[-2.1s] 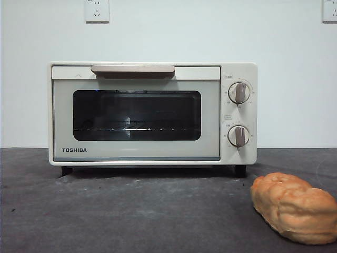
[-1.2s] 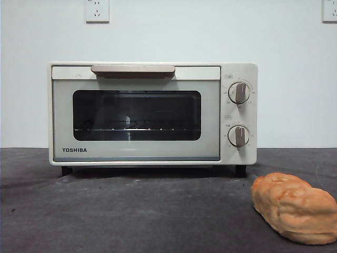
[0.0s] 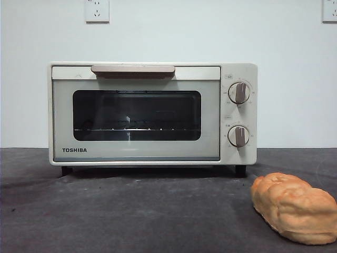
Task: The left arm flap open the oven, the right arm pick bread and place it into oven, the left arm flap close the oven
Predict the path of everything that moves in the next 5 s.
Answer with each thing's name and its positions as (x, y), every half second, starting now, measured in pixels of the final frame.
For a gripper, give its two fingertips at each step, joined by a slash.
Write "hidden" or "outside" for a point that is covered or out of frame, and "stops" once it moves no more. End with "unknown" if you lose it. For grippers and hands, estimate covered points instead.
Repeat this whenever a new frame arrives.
golden bread loaf: (296, 208) (296, 208) (296, 208) (296, 206) (296, 168) (301, 84) (312, 53) (317, 50) stops
oven door with glass window and handle: (136, 113) (136, 113) (136, 113) (136, 113) (136, 113) (136, 113) (136, 113) (136, 113) (136, 113) (134, 115) (129, 132)
left gripper: outside outside outside outside outside outside (96, 39)/(99, 35) (114, 60)/(117, 57) (122, 67)/(126, 64) (125, 76)/(129, 73) (106, 127)/(111, 123)
right gripper: outside (299, 85)/(336, 87) (272, 157)/(324, 158) (262, 192)/(312, 189) (269, 166)/(311, 156) (273, 83)/(316, 72) (284, 55)/(328, 44) (290, 52)/(333, 42) stops

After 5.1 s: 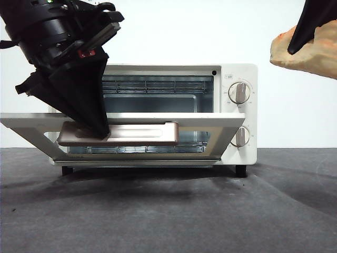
golden bread loaf: (317, 50) (316, 49) (243, 63) (172, 91) (147, 111) (148, 122) stops
oven door with glass window and handle: (128, 135) (128, 175) stops
left gripper: (102, 137)/(107, 133) (84, 143)/(90, 139) outside outside outside outside outside outside outside outside outside
right gripper: (291, 53)/(333, 43) (289, 52)/(332, 42) (218, 61)/(264, 60) (155, 84)/(193, 89) (132, 104)/(166, 112) (129, 109)/(169, 118) (134, 60)/(181, 72) (184, 0)/(229, 6) (217, 0)/(262, 4) (234, 0)/(279, 1) (234, 0)/(280, 2)

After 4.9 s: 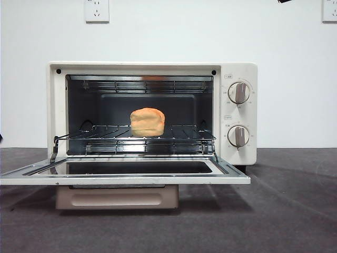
golden bread loaf: (148, 122) (148, 122) (148, 122) (150, 110) (152, 117) stops
oven door with glass window and handle: (128, 176) (128, 175) (130, 173) (131, 120) (136, 113) stops
left gripper: outside (14, 191)/(18, 188) (26, 192)/(30, 187) (51, 143)/(53, 139) (54, 113)/(55, 109) (51, 82)/(52, 78) (25, 36)/(28, 32) outside outside outside outside

